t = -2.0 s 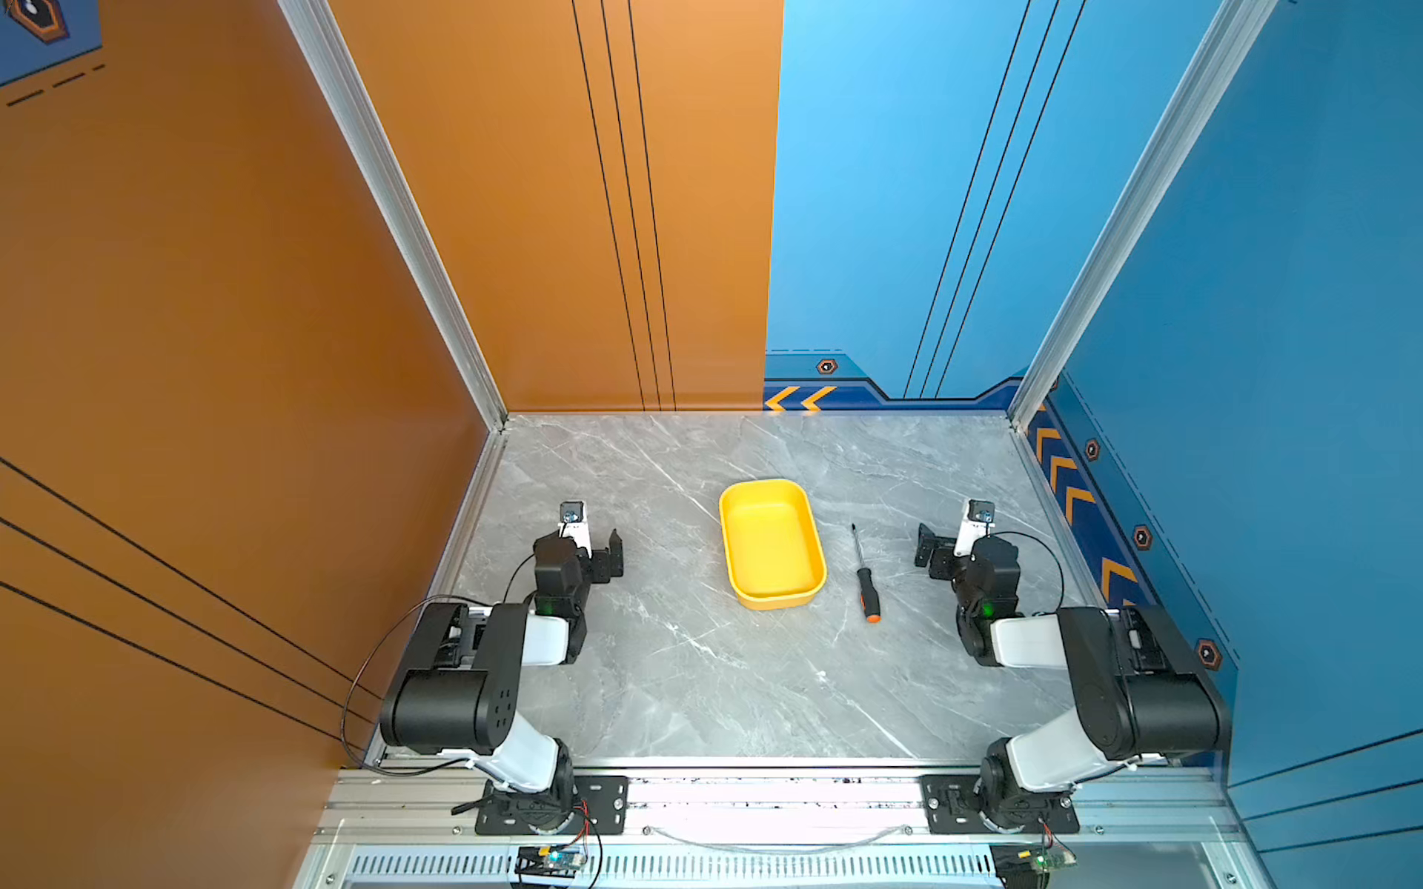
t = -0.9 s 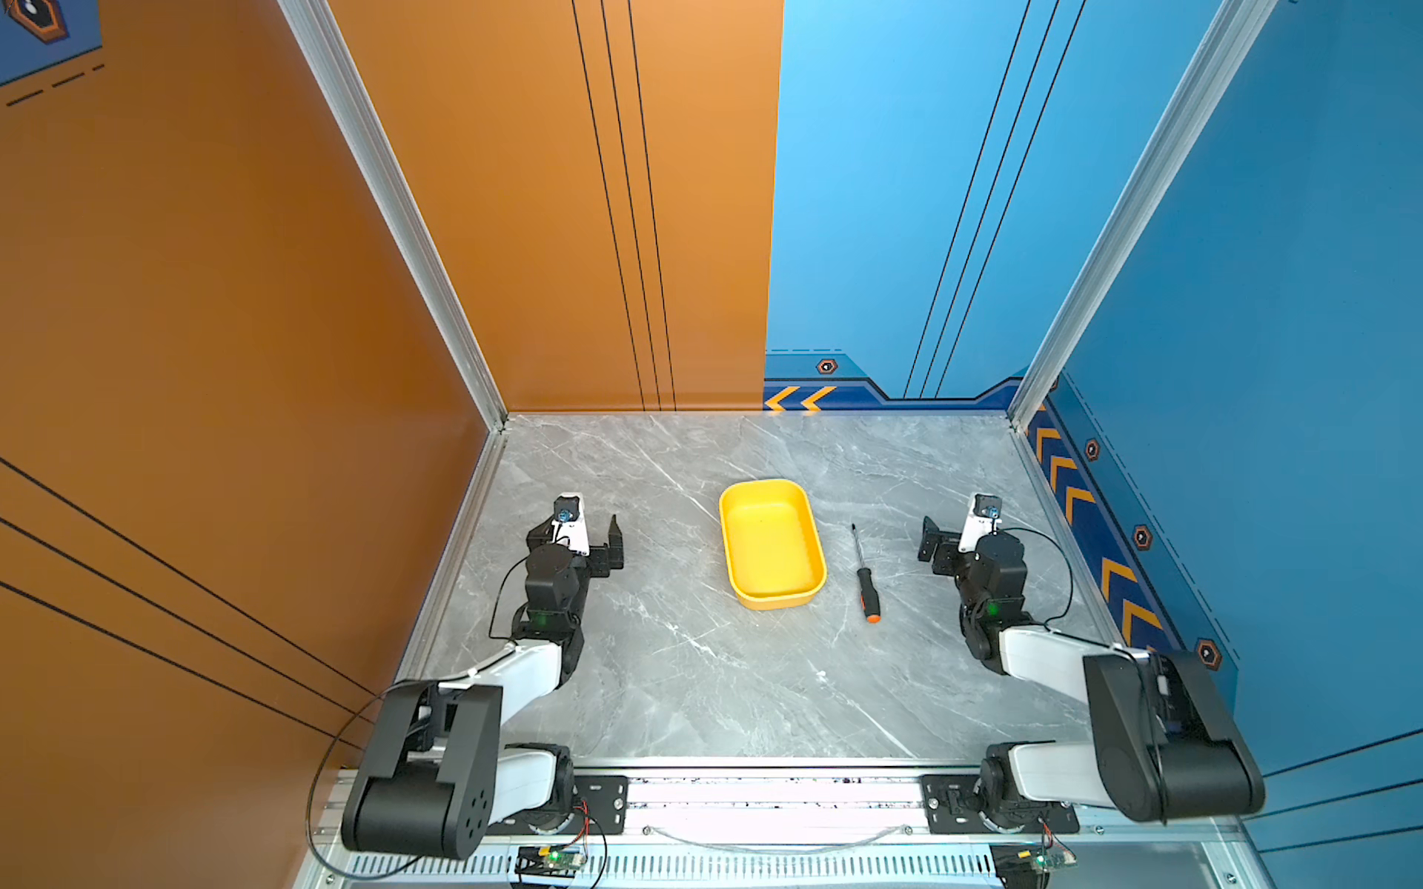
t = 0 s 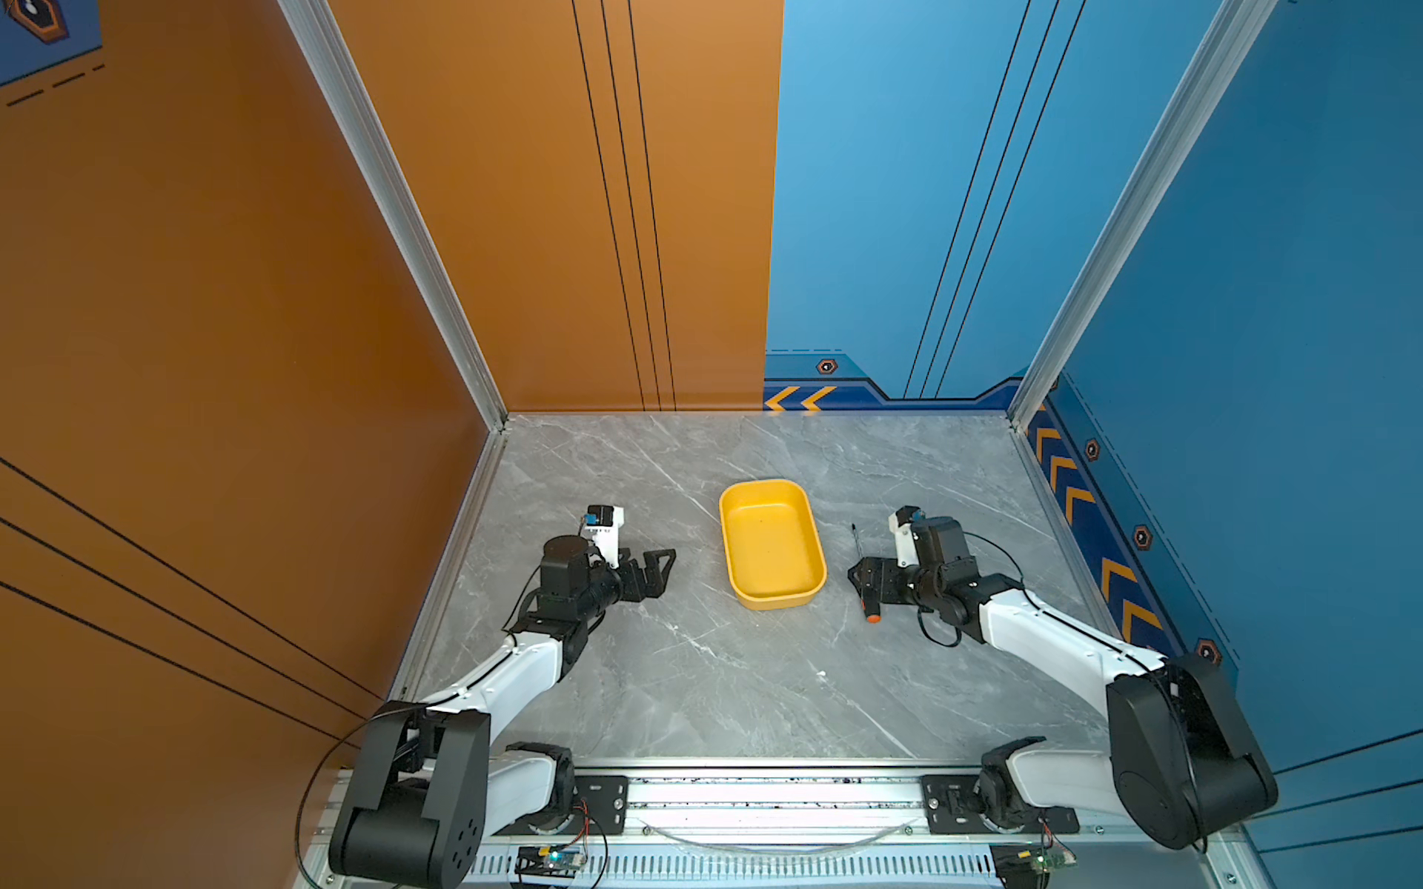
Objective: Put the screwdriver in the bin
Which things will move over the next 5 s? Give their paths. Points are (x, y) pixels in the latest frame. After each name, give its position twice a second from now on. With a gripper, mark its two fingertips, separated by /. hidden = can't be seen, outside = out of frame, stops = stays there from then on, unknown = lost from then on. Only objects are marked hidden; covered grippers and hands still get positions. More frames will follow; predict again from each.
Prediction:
black-handled screwdriver: (865, 578) (865, 578) (865, 578) (861, 576) (869, 553) (826, 497) (783, 500) (779, 528) (778, 544) hidden hidden
right gripper: (849, 571)/(898, 565) (836, 593)/(883, 585) (842, 593)/(879, 587) (855, 589)/(872, 587) (860, 572)/(878, 568) (815, 526)/(837, 523) (774, 531)/(794, 528) (770, 552)/(788, 550) (769, 564)/(787, 562) stops

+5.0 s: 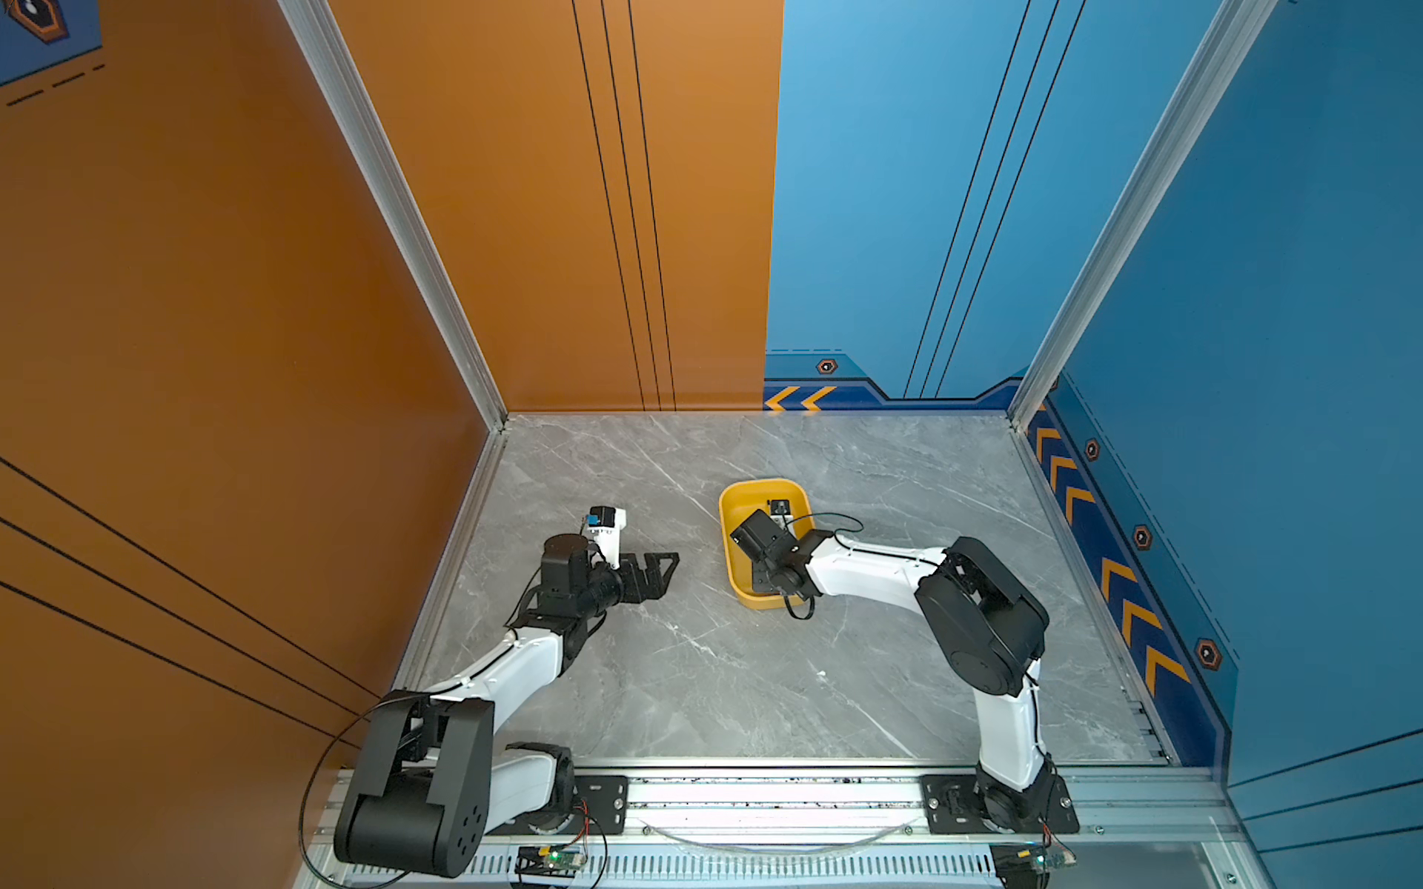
left gripper: (631, 553)/(678, 556) (629, 553)/(678, 556) (629, 553)/(678, 556) (629, 553)/(678, 556) (629, 552)/(676, 552) (616, 544)/(665, 548) (583, 535)/(641, 540) (578, 539)/(636, 543) (573, 542)/(631, 546) (560, 531)/(618, 531) (560, 531)/(618, 531)
right gripper: (767, 569)/(785, 567) (765, 569)/(789, 565) (763, 561)/(794, 557) (770, 545)/(803, 541) (855, 546)/(890, 541) (915, 555)/(948, 551) (931, 544)/(964, 544) (932, 533)/(967, 535) (933, 524)/(974, 528) stops

